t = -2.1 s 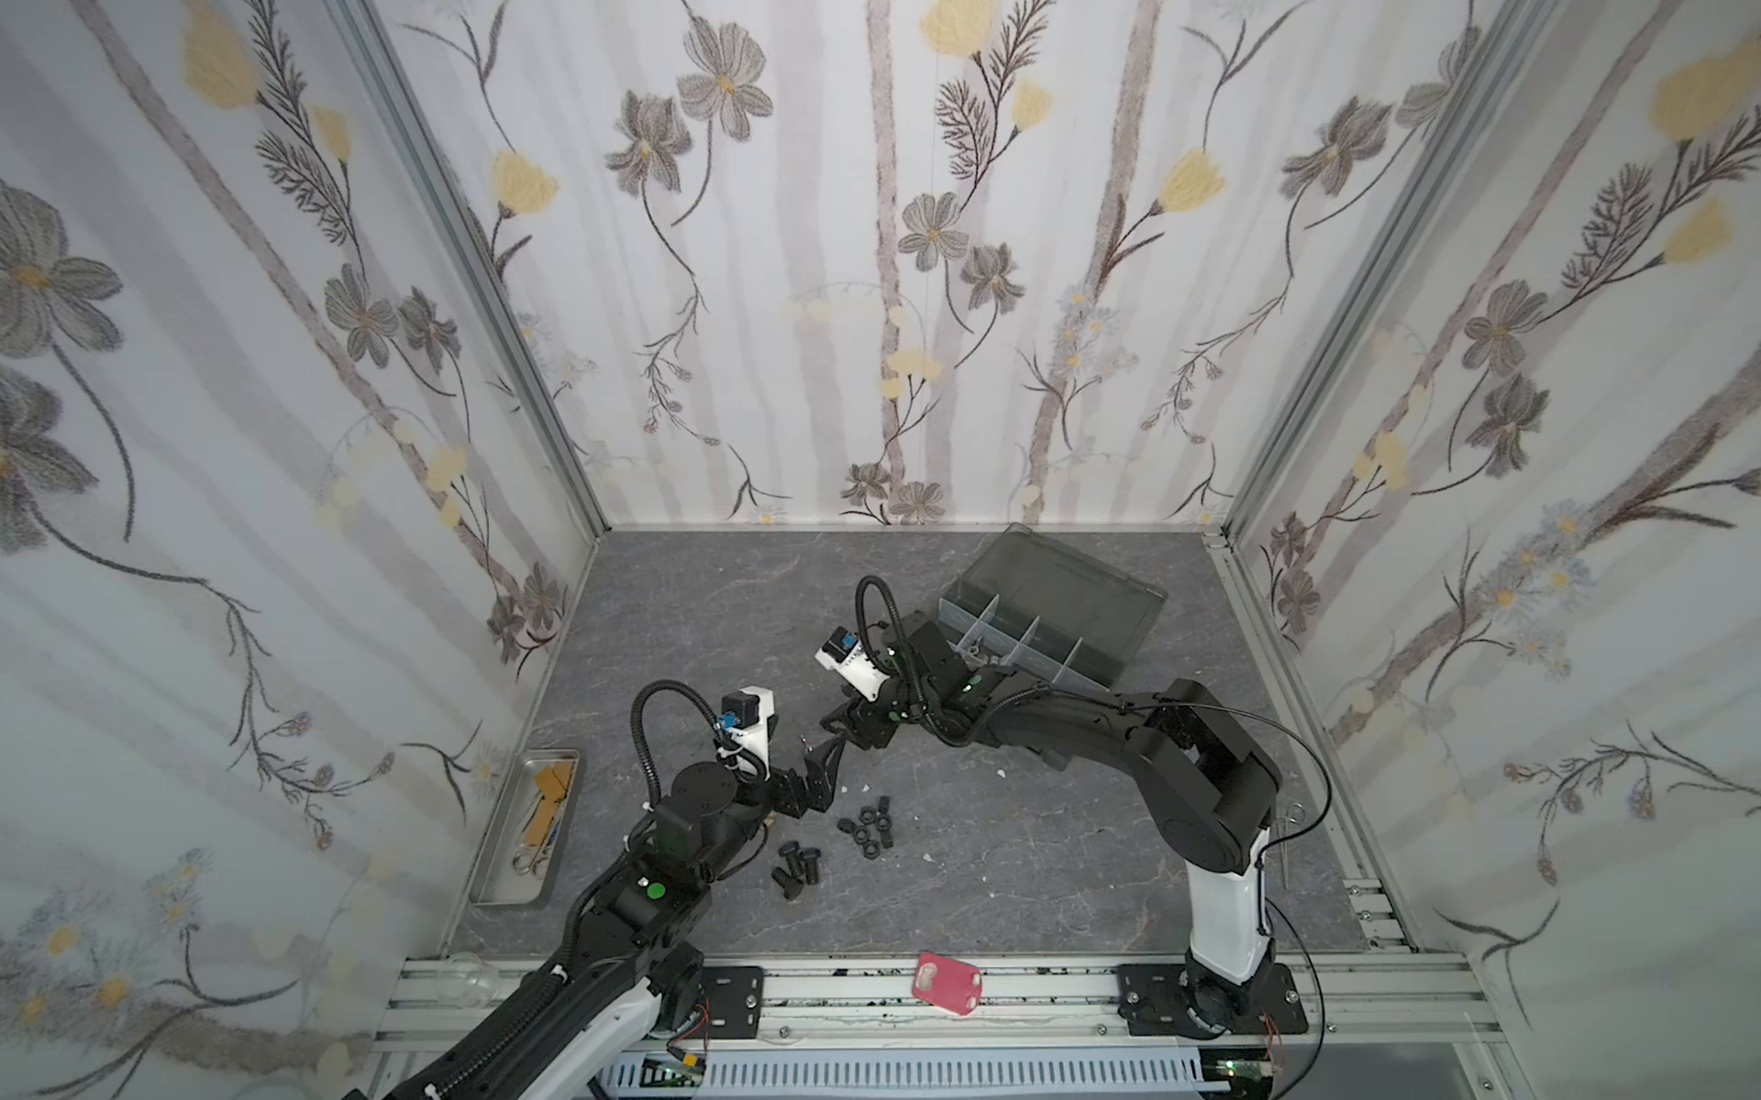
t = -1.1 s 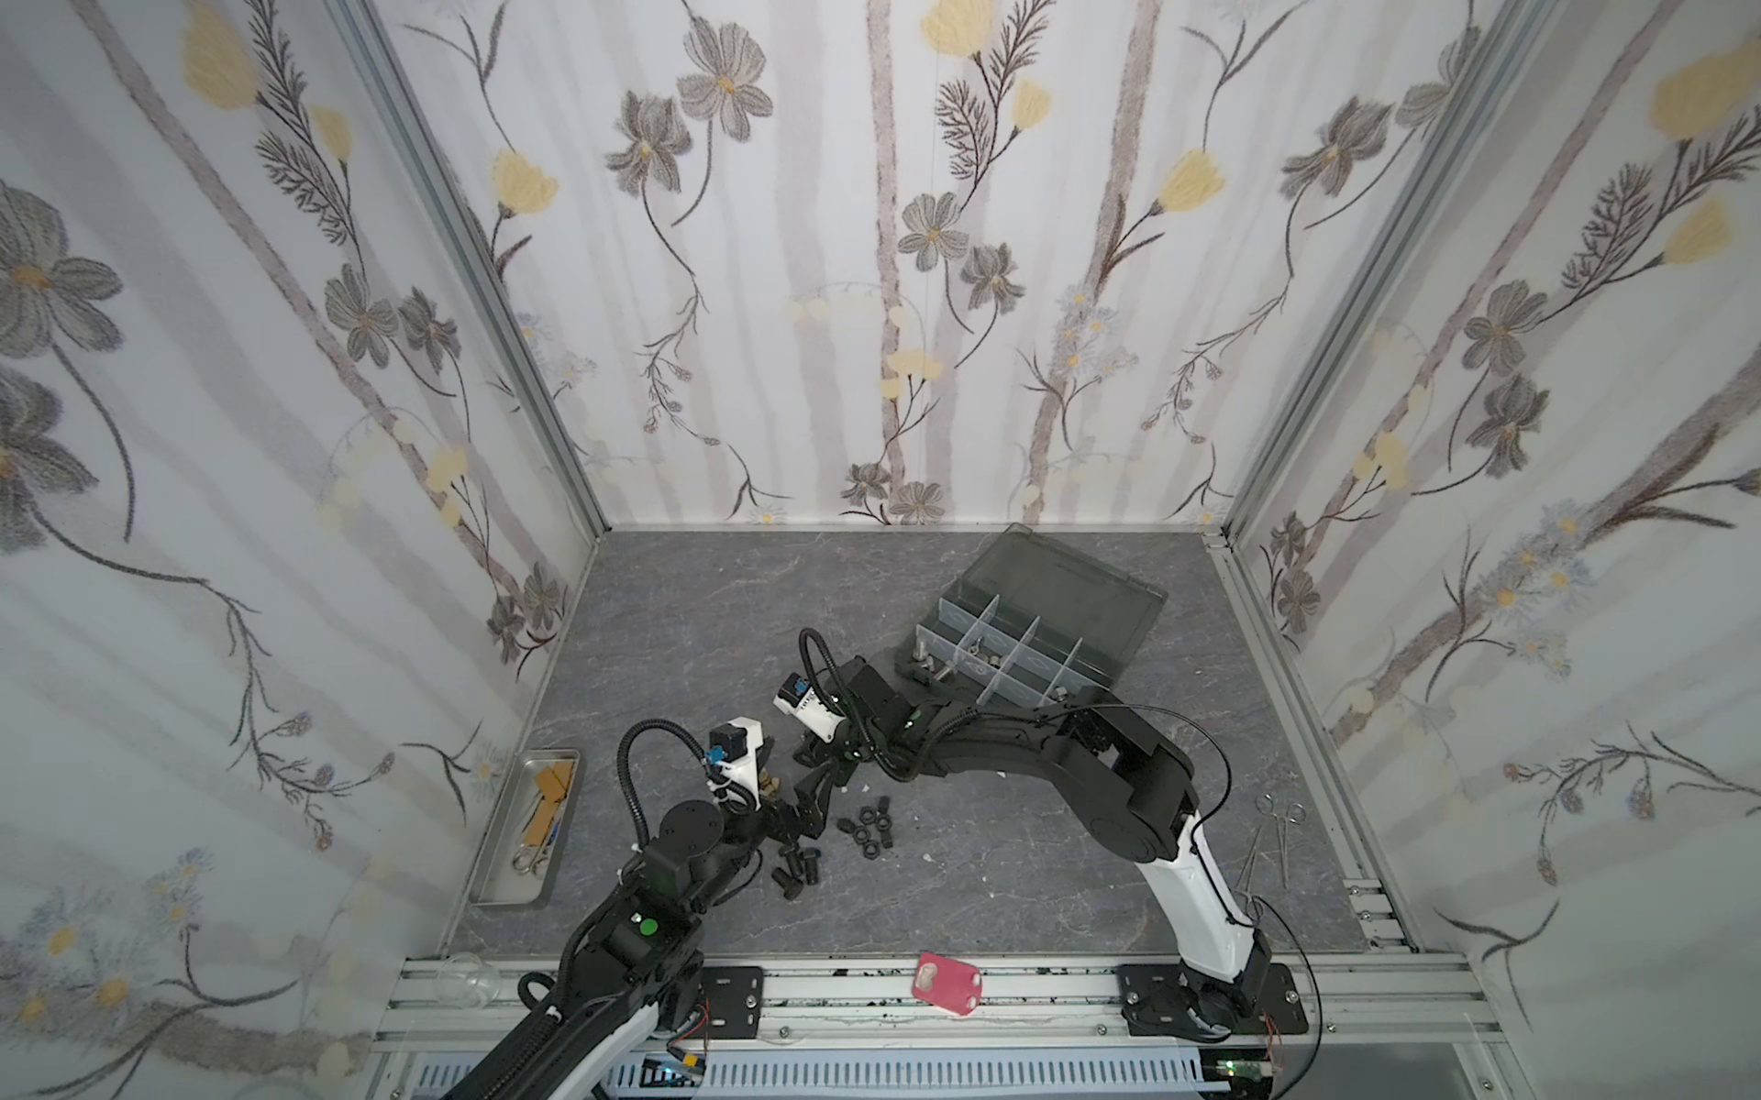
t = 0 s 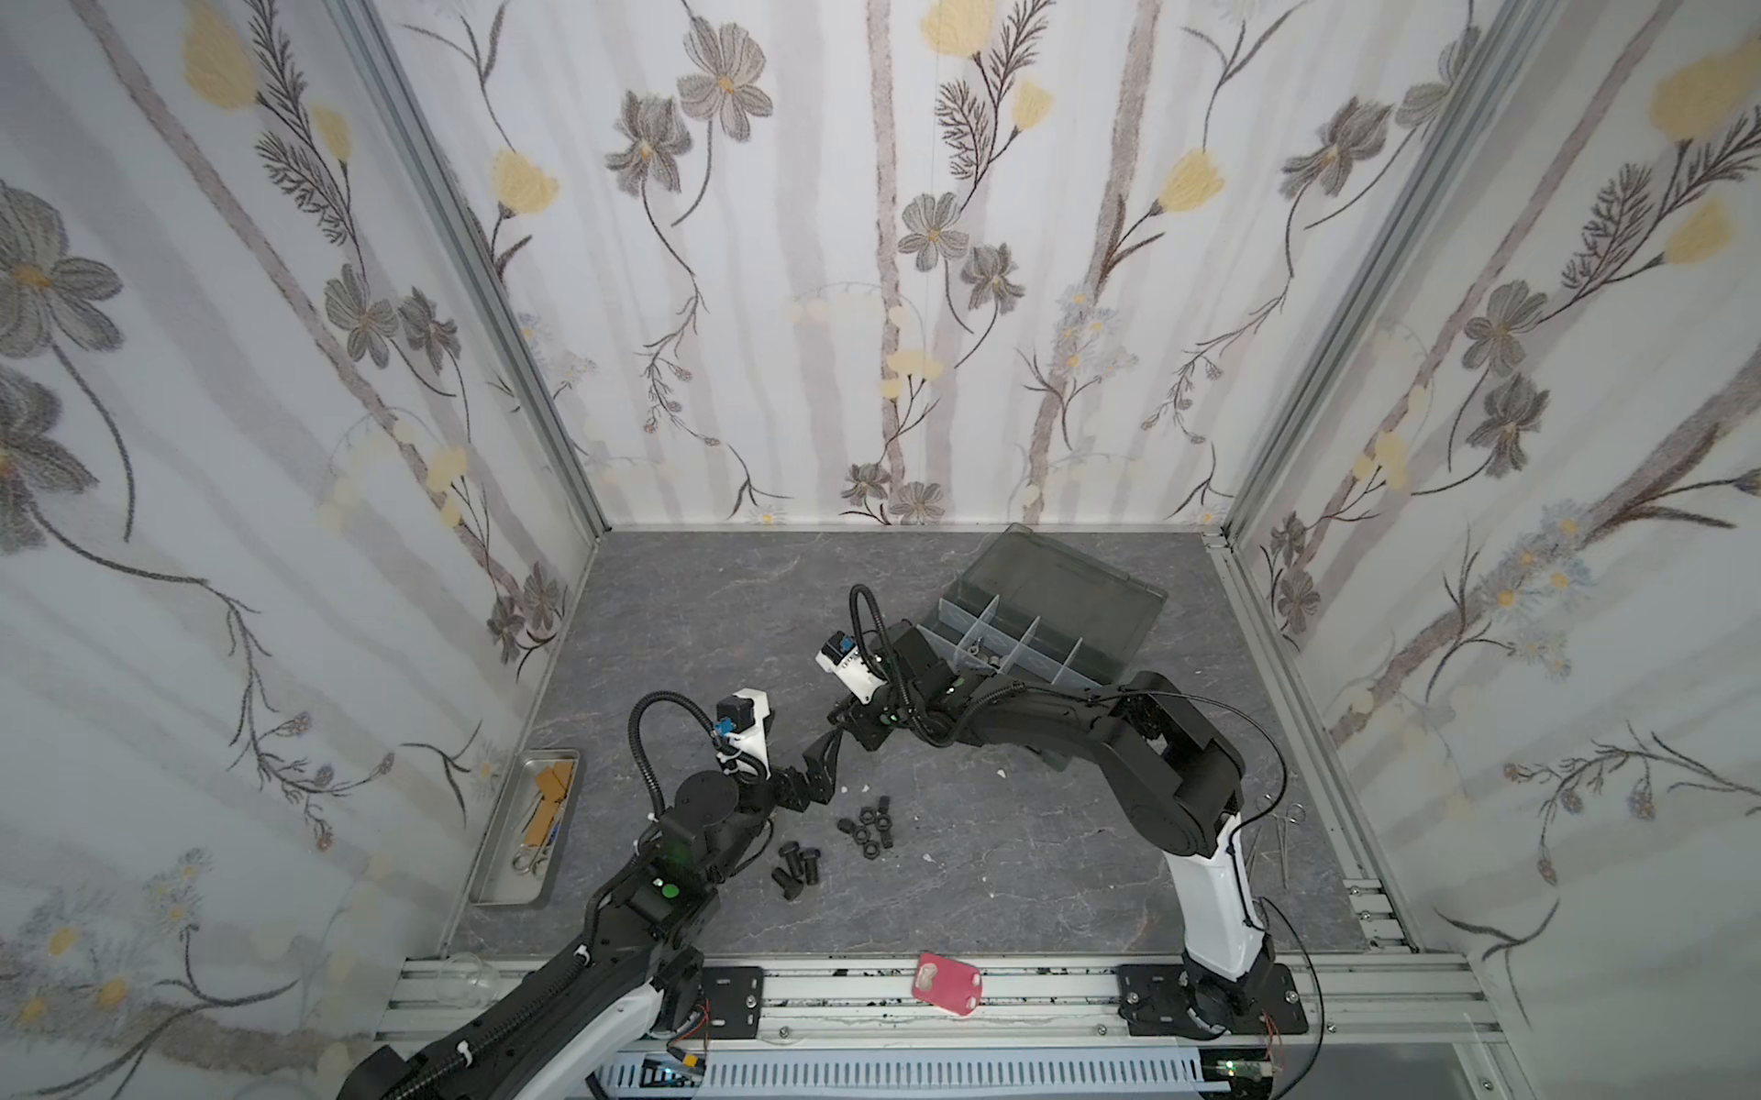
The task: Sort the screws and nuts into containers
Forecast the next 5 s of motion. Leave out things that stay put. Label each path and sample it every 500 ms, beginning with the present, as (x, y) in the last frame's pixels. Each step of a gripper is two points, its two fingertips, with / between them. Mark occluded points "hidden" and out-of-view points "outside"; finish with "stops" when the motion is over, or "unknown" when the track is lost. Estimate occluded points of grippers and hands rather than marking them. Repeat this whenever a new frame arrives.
black bolt: (883, 811) (883, 811) (883, 811) (883, 811) (883, 811) (883, 811) (882, 811) (879, 807) (914, 724) (995, 663) hidden
left gripper: (842, 731)/(831, 737) (875, 679)/(861, 685) (890, 678)/(875, 683) (883, 678)/(866, 684) (853, 699)/(835, 706) (843, 743)/(828, 747) (841, 767)/(830, 768) (845, 769)/(834, 770) (855, 751)/(842, 753) (868, 733)/(854, 736) (879, 725)/(865, 728)
right gripper: (834, 726)/(828, 718) (872, 671)/(867, 663) (944, 643)/(937, 634) (993, 639)/(984, 627) (971, 677)/(961, 664) (903, 753)/(894, 741) (873, 821)/(865, 808) (878, 814)/(871, 804) (914, 729)/(909, 719) (996, 668)/(989, 657) (1030, 661)/(1020, 647)

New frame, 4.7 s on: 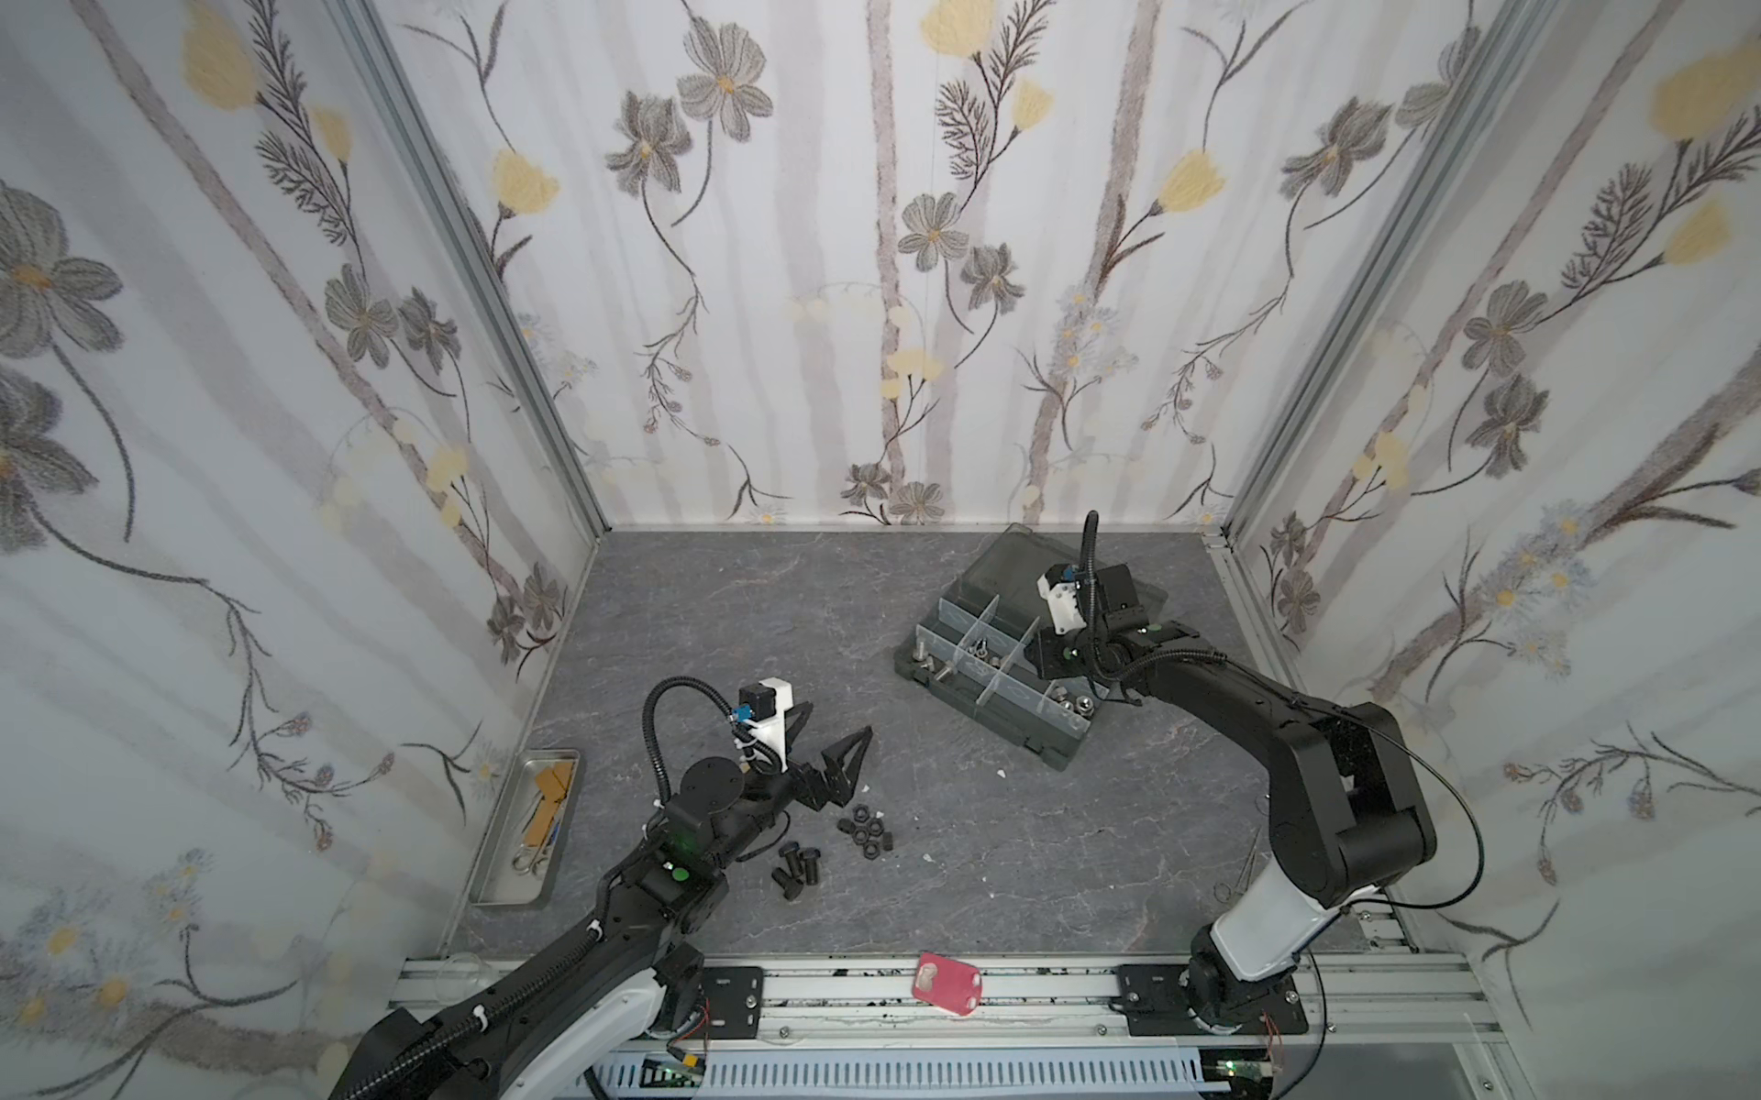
black hex nut: (883, 839) (883, 839) (883, 839) (883, 839) (883, 839) (884, 839) (891, 839) (935, 729) (1024, 720) hidden (1018, 715)
left gripper: (872, 729)/(858, 731) (883, 723)/(870, 726) (883, 723)/(870, 726) (869, 733)/(856, 736) (853, 744)/(841, 747) (840, 753)/(828, 756) (844, 751)/(833, 756) (878, 745)/(867, 748) (919, 764)/(905, 764) (834, 718)/(820, 723) (830, 732)/(816, 736)
right gripper: (1035, 663)/(1026, 652) (1026, 660)/(1015, 643) (1021, 720)/(1010, 707) (975, 759)/(967, 744) (923, 803)/(914, 788) (881, 842)/(873, 828) (893, 844)/(884, 833) (935, 734)/(930, 723) (1026, 729)/(1018, 715) (927, 781)/(919, 770) (884, 839)/(876, 826)

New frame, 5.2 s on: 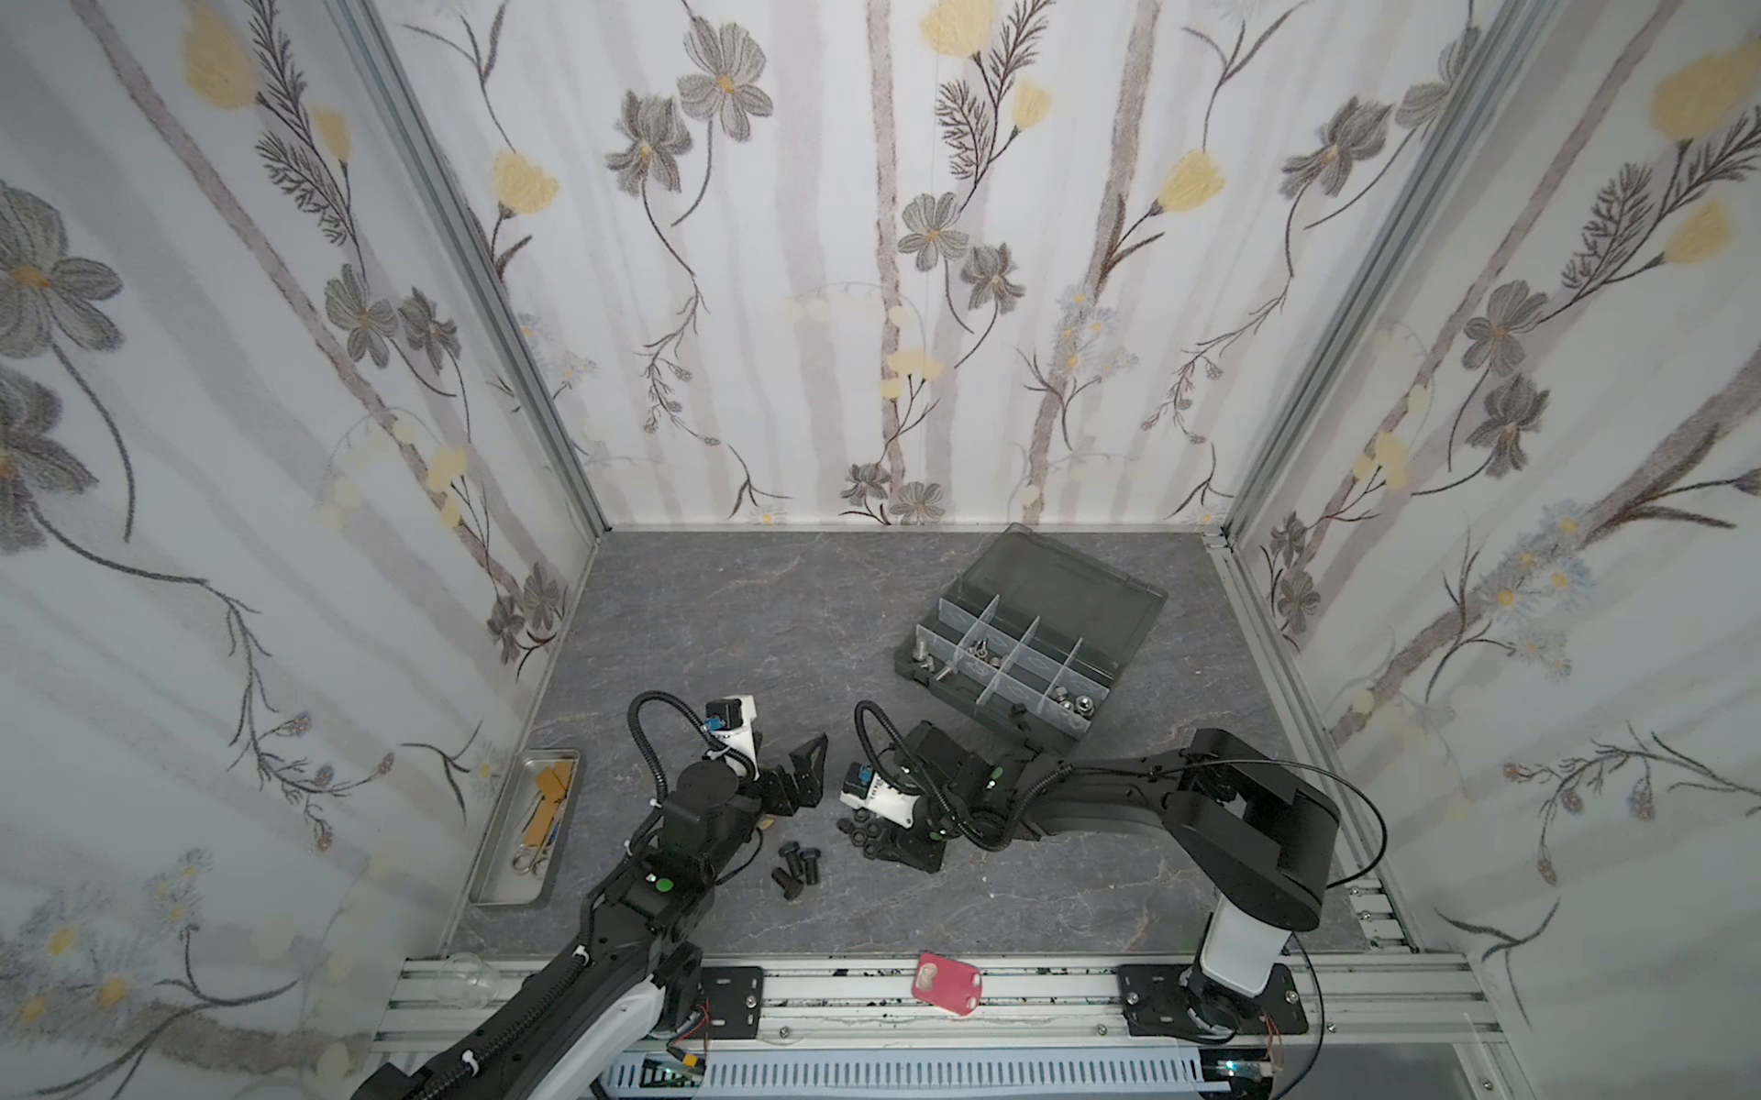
black hex nut: (870, 847) (845, 852) (877, 813) (959, 732) (1021, 718) hidden (1024, 720) (1024, 720) hidden (1024, 720) (1024, 720)
black hex nut: (861, 814) hidden (861, 814) (861, 814) (861, 814) (861, 814) (861, 814) (876, 794) (919, 733) (1027, 713) (1034, 716)
left gripper: (828, 737)/(814, 740) (826, 734)/(812, 740) (843, 741)/(829, 742) (886, 735)/(872, 735) (893, 731)/(880, 732) (846, 722)/(832, 726) (828, 732)/(814, 735) (839, 732)/(826, 735) (873, 726)/(859, 729) (939, 752)/(925, 749) (897, 743)/(883, 742)
right gripper: (870, 858)/(861, 844) (842, 861)/(836, 847) (879, 819)/(871, 808) (960, 738)/(952, 726) (996, 730)/(988, 717) (924, 771)/(916, 759) (868, 835)/(860, 821) (876, 801)/(870, 788) (922, 738)/(913, 727) (1030, 719)/(1022, 703) (970, 756)/(962, 741)

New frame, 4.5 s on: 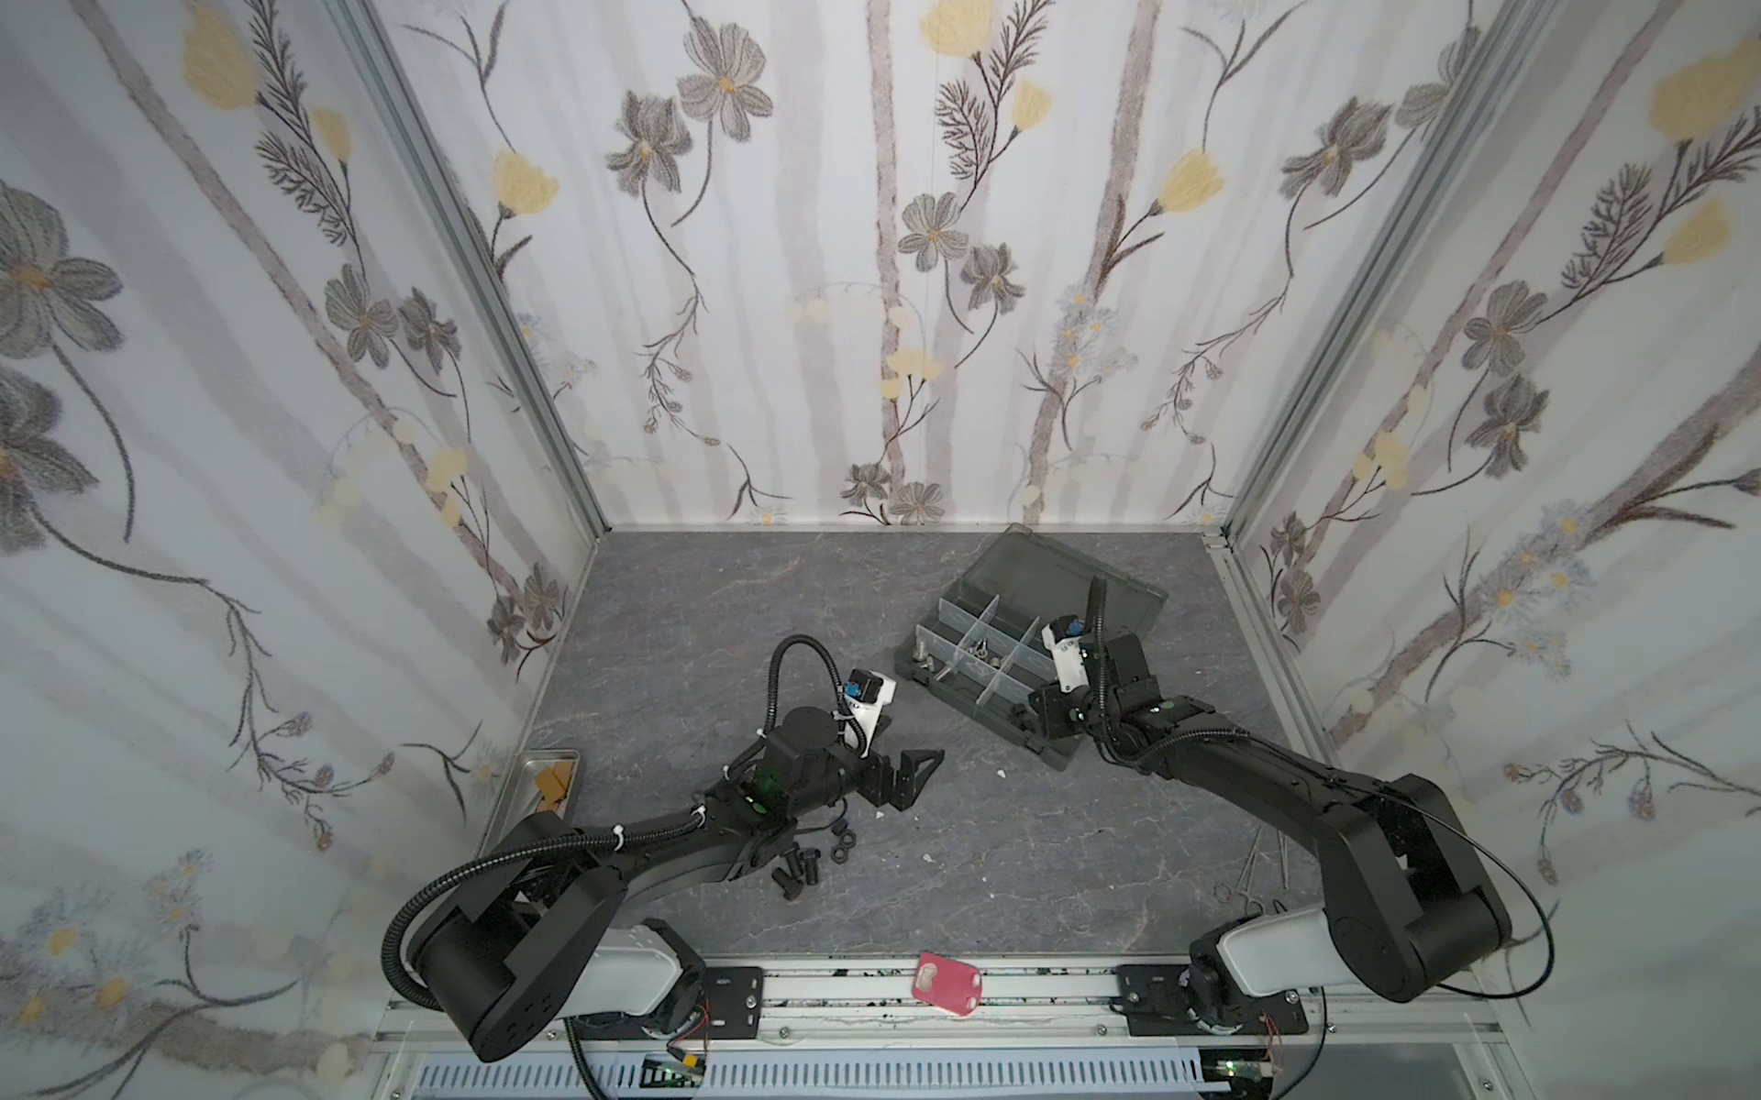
black hex nut: (839, 825) (839, 825) (839, 825) (839, 825) (839, 822) (900, 729) (1029, 696) hidden (1013, 709) stops
left gripper: (944, 754)/(930, 751) (894, 743)/(880, 742) (843, 732)/(830, 733) (803, 725)/(789, 727) (801, 731)/(787, 734) (864, 729)/(850, 729) (938, 770)/(925, 764) (917, 767)/(904, 764) (889, 778)/(875, 776) (867, 790)/(853, 786) (854, 789)/(840, 784)
right gripper: (1037, 718)/(1029, 701) (966, 759)/(957, 743) (894, 800)/(886, 786) (837, 833)/(829, 819) (839, 830)/(834, 817) (900, 734)/(894, 723) (1032, 701)/(1024, 687) (991, 723)/(983, 706) (915, 801)/(907, 787) (863, 855)/(857, 839) (844, 851)/(840, 833)

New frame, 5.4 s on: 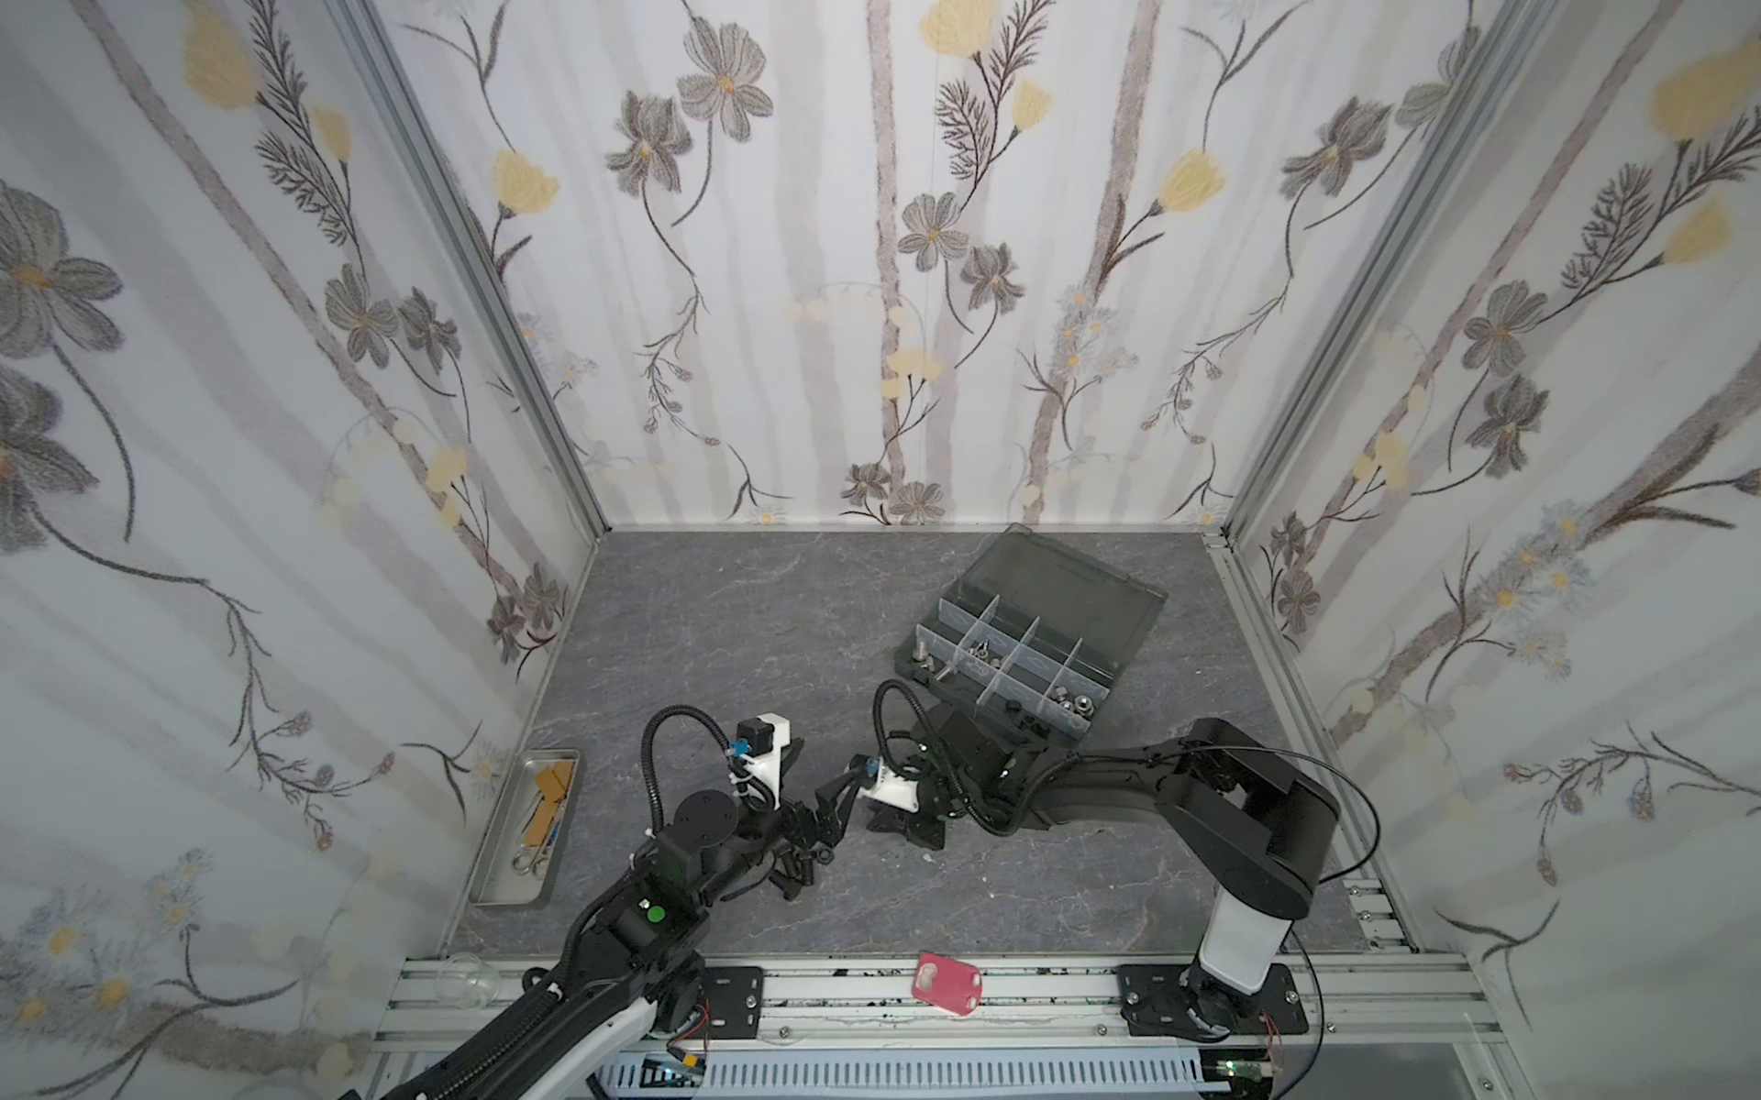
black hex nut: (872, 825) (995, 717) (1032, 715) (1037, 729) stops
black hex nut: (823, 855) (823, 855) (823, 855) (823, 855) (823, 855) (849, 820) (988, 723) (1024, 715) stops
left gripper: (858, 778)/(845, 775) (865, 755)/(847, 756) (867, 817)/(839, 811) (847, 852)/(822, 841) (834, 862)/(816, 851) (857, 826)/(841, 819) (994, 727)/(980, 719) (1029, 709)/(1013, 701) (917, 700)/(901, 692) (781, 720)/(770, 701) (792, 724)/(781, 702)
right gripper: (872, 833)/(867, 819) (997, 720)/(989, 705) (1032, 709)/(1024, 693) (1034, 704)/(1026, 688) (1032, 706)/(1024, 690) (1032, 691)/(1024, 675) (1078, 692)/(1074, 673) (1098, 685)/(1098, 660) (997, 754)/(988, 741) (823, 896)/(812, 886) (800, 907)/(786, 886)

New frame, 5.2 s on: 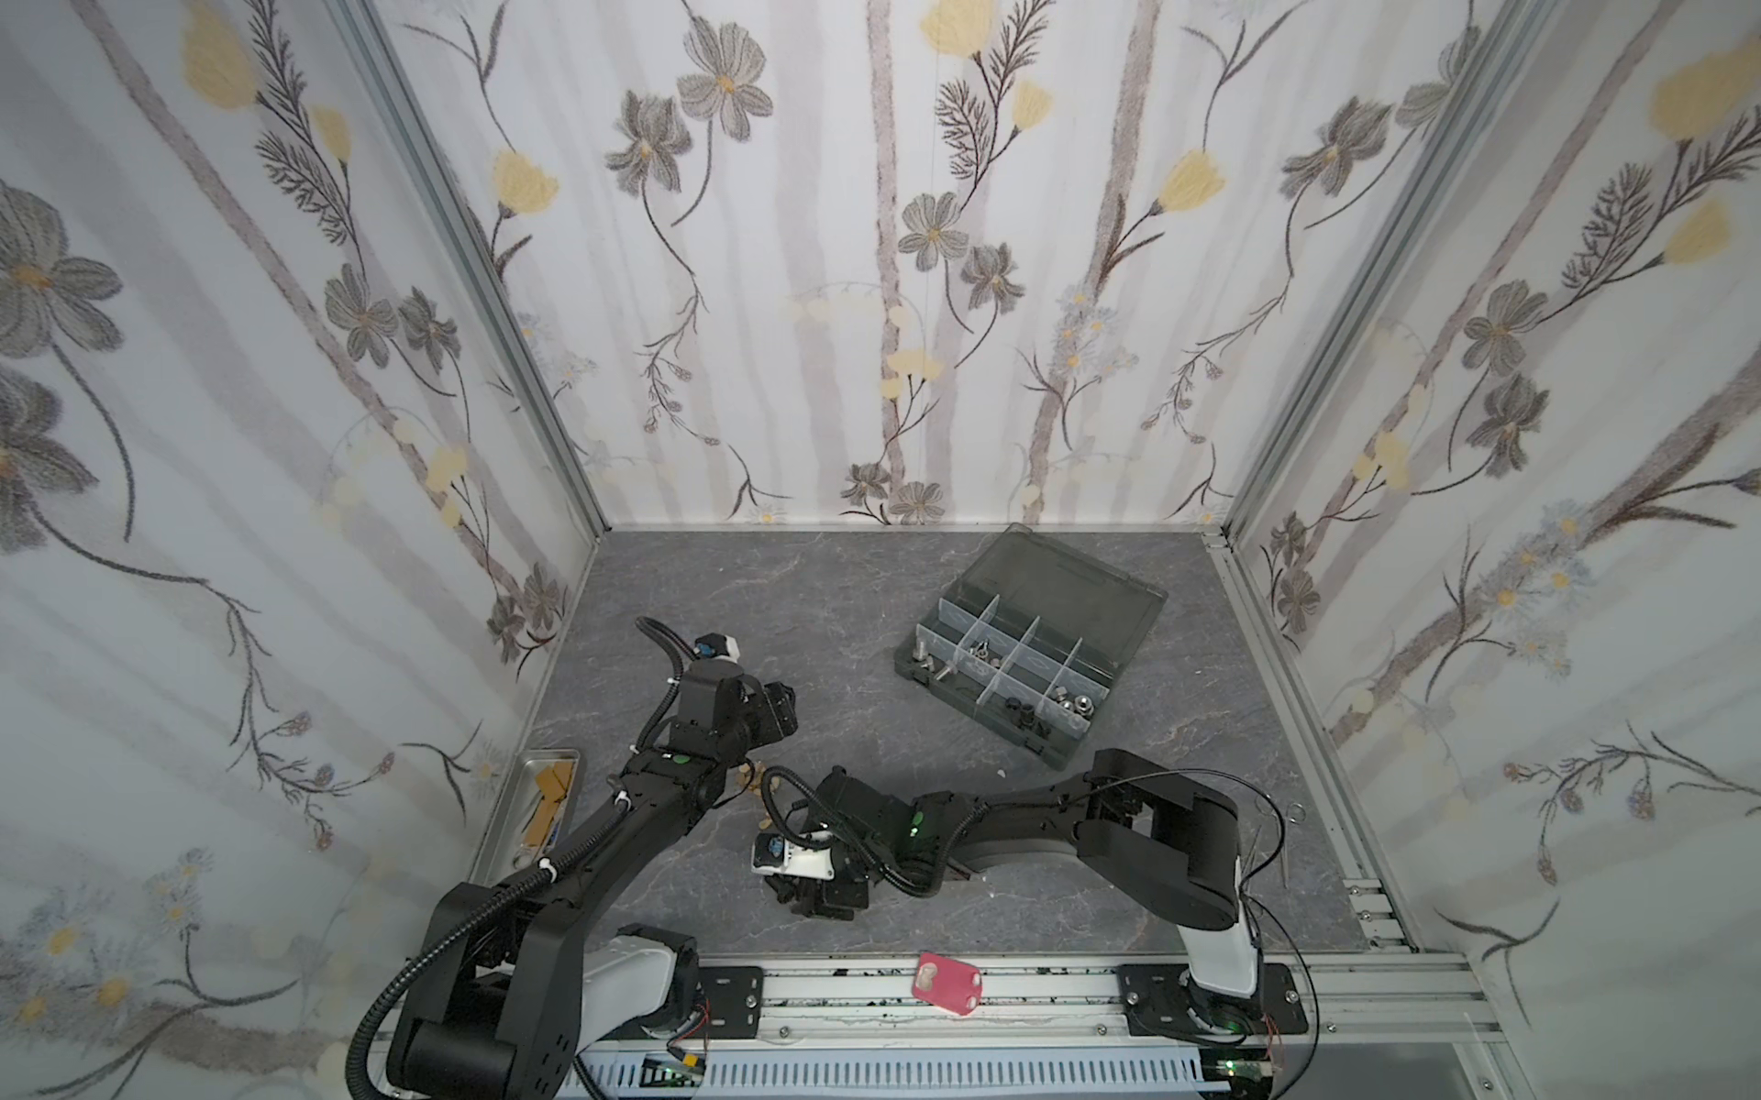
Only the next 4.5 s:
black bolt: (798, 888) (814, 880) (935, 738) (1040, 619) hidden hidden hidden hidden hidden hidden
black bolt: hidden (781, 863) (781, 863) (781, 863) (781, 863) (781, 863) (781, 863) (781, 863) (780, 860) (799, 829)
left gripper: (795, 726)/(784, 704) (798, 726)/(787, 704) (809, 712)/(802, 687) (817, 701)/(817, 674) (817, 707)/(814, 679) (804, 714)/(798, 688) (790, 720)/(781, 697) stops
right gripper: (795, 899)/(784, 880) (817, 886)/(809, 874) (936, 743)/(930, 731) (1040, 624)/(1035, 611) (1046, 641)/(1037, 619) (955, 725)/(945, 705) (865, 810)/(853, 792) (791, 876)/(778, 860) (783, 870)/(773, 855) (799, 835)/(791, 823)

